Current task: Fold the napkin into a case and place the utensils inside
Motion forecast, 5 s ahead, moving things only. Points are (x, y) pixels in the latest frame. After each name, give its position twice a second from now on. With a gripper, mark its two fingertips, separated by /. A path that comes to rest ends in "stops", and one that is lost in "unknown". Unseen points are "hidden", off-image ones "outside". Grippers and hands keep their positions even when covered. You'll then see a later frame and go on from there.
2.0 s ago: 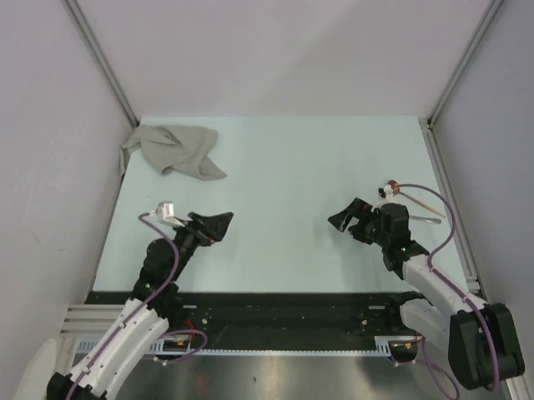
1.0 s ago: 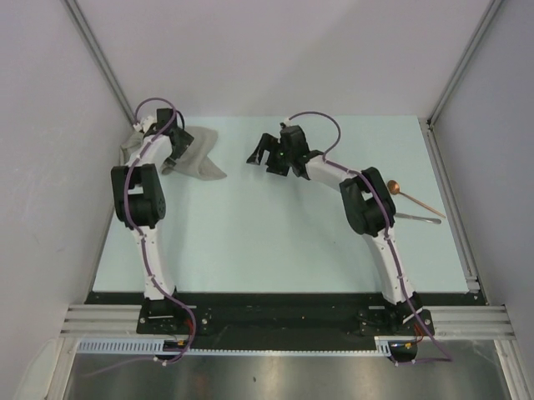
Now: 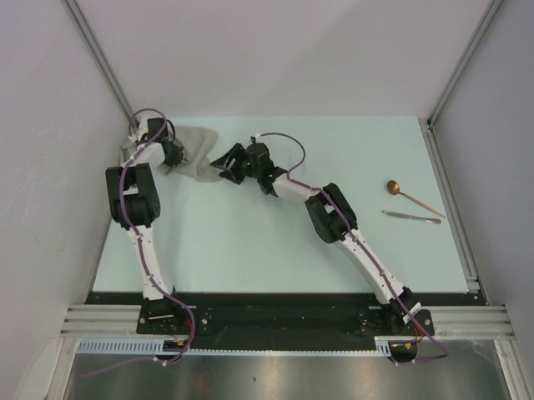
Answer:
grey cloth napkin: (175, 151) (178, 152) (180, 157) (183, 164) (191, 177) (210, 199) (224, 211) (227, 207) (227, 204) (220, 196) (220, 196)
robot's left gripper: (180, 160)/(180, 160) (181, 165)/(181, 165) (181, 173)/(181, 173) (153, 151)/(153, 151) (81, 108)/(81, 108) (95, 124)/(95, 124) (155, 157)/(160, 143) (171, 176)/(177, 165) (181, 198)/(188, 188) (172, 195)/(183, 183) (139, 254)/(147, 238)
robot's right gripper: (212, 166)/(220, 175) (209, 179)/(222, 178) (212, 186)/(219, 183) (239, 182)/(239, 182) (272, 176)/(272, 176) (279, 154)/(279, 154) (277, 141)/(286, 146) (265, 162)/(279, 163) (278, 197)/(293, 195) (282, 196)/(306, 192) (288, 215)/(312, 213)

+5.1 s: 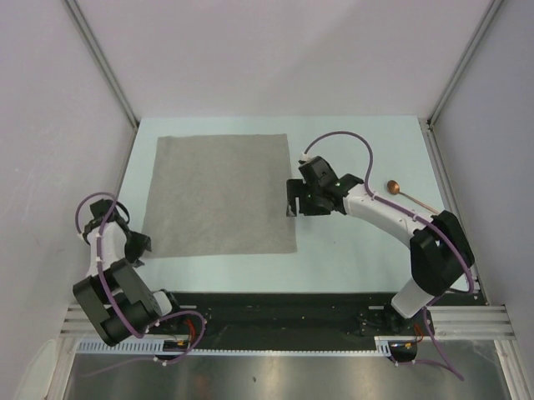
grey cloth napkin: (220, 196) (220, 196) (220, 196) (220, 196) (220, 196) (220, 196) (219, 197) (219, 197) (219, 197) (217, 198) (206, 205)
robot's left gripper: (142, 263)/(148, 252) (140, 261)/(147, 246) (128, 262)/(135, 246) (133, 260)/(139, 247) (137, 258)/(140, 253) (139, 254)/(139, 254) (139, 251)/(139, 251) (142, 250)/(142, 250) (142, 250)/(142, 250) (128, 239)/(128, 239) (99, 214)/(99, 214)
robot's right gripper: (289, 214)/(309, 213) (269, 231)/(275, 230) (279, 219)/(285, 219) (286, 213)/(292, 213) (290, 215)/(299, 216) (297, 232)/(310, 239) (293, 239)/(302, 244) (290, 244)/(301, 249) (289, 247)/(293, 249) (292, 243)/(292, 243) (277, 236)/(277, 236)

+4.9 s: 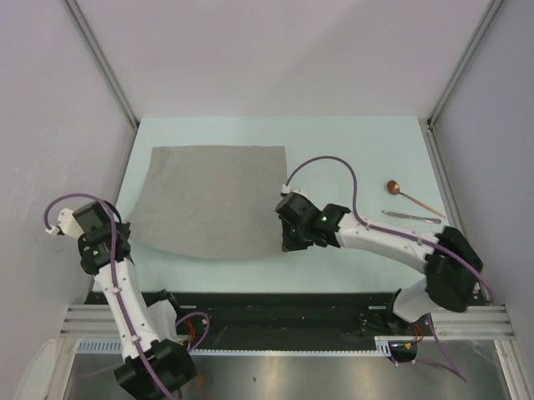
grey cloth napkin: (213, 202) (202, 205) (211, 199) (215, 207) (219, 203) (217, 217) (216, 223) stops
robot's left gripper: (118, 232)/(118, 232) (48, 158)/(48, 158) (78, 129)/(78, 129) (142, 137)/(142, 137) (142, 151)/(142, 151) (135, 220)/(135, 220) (134, 243)/(134, 243) (134, 249)/(134, 249) (135, 253)/(135, 253) (135, 254)/(135, 254) (134, 257)/(134, 257)
robot's right gripper: (285, 247)/(285, 247) (284, 200)/(284, 200) (298, 121)/(298, 121) (284, 134)/(284, 134) (288, 148)/(288, 148) (280, 215)/(280, 215) (290, 234)/(290, 234) (290, 246)/(290, 246) stops

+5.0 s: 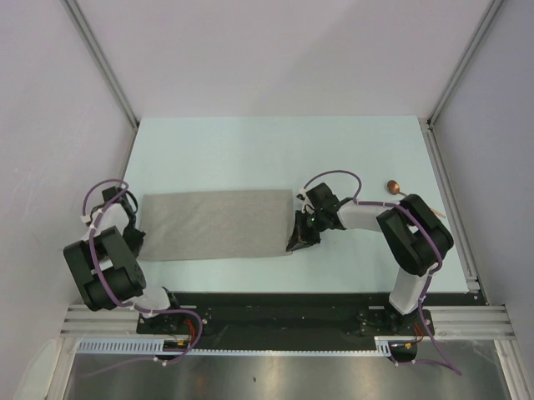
grey cloth napkin: (215, 225) (214, 226) (214, 226) (214, 226) (214, 226) (223, 226) (254, 224) (268, 222) (244, 226) stops
robot's left gripper: (134, 257)/(134, 257) (133, 260)/(133, 260) (115, 255)/(131, 234) (187, 201)/(208, 193) (196, 200)/(217, 194) (194, 200)/(216, 195) (210, 220)/(228, 214) (203, 215)/(219, 207) (185, 214)/(200, 204) (189, 228)/(203, 217) (195, 229)/(205, 221)
robot's right gripper: (288, 249)/(288, 249) (286, 249)/(286, 249) (285, 238)/(300, 239) (282, 218)/(298, 217) (282, 221)/(293, 221) (286, 221)/(286, 221) (334, 217)/(334, 217) (317, 198)/(317, 198) (233, 217)/(233, 217) (223, 218)/(223, 218) (238, 214)/(238, 214)

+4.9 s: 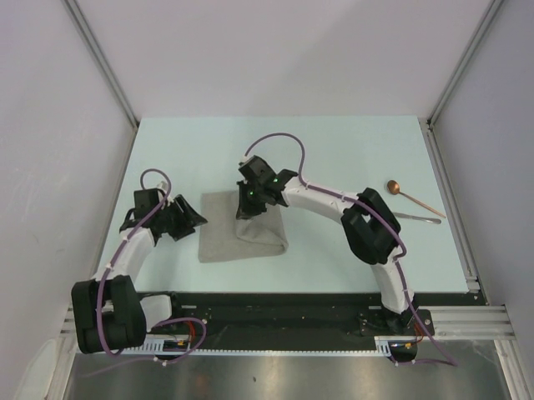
robot's left gripper: (195, 229)/(205, 221) (197, 234)/(203, 229) (195, 237)/(200, 232) (196, 240)/(201, 236) (196, 240)/(201, 236) (190, 222)/(200, 213) (217, 214)/(230, 207) (223, 203)/(225, 202) (214, 210)/(214, 210) stops
robot's right gripper: (238, 218)/(238, 218) (223, 215)/(223, 215) (219, 219)/(219, 219) (215, 219)/(215, 219) (213, 222)/(213, 222) (213, 215)/(228, 215) (251, 215)/(264, 215) (250, 213)/(252, 213) (241, 207)/(241, 207) (239, 211)/(240, 211) (228, 238)/(228, 238)

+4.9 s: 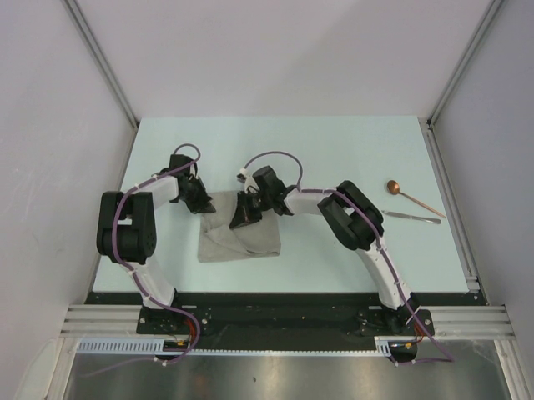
robot's left gripper: (214, 210)/(214, 210) (213, 210)/(213, 210) (195, 204)/(207, 197) (201, 205)/(209, 200) (201, 200)/(209, 196) (204, 200)/(206, 199) (205, 195)/(205, 195) (205, 195)/(206, 195) (187, 196)/(204, 188) (192, 213)/(207, 207) (193, 212)/(207, 206)
robot's right gripper: (231, 228)/(231, 228) (227, 225)/(228, 225) (249, 231)/(252, 231) (257, 259)/(260, 258) (271, 248)/(275, 247) (274, 247)/(277, 247) (268, 249)/(271, 249) (269, 250)/(271, 250) (265, 247)/(267, 247) (270, 254)/(270, 254) (268, 266)/(268, 266)

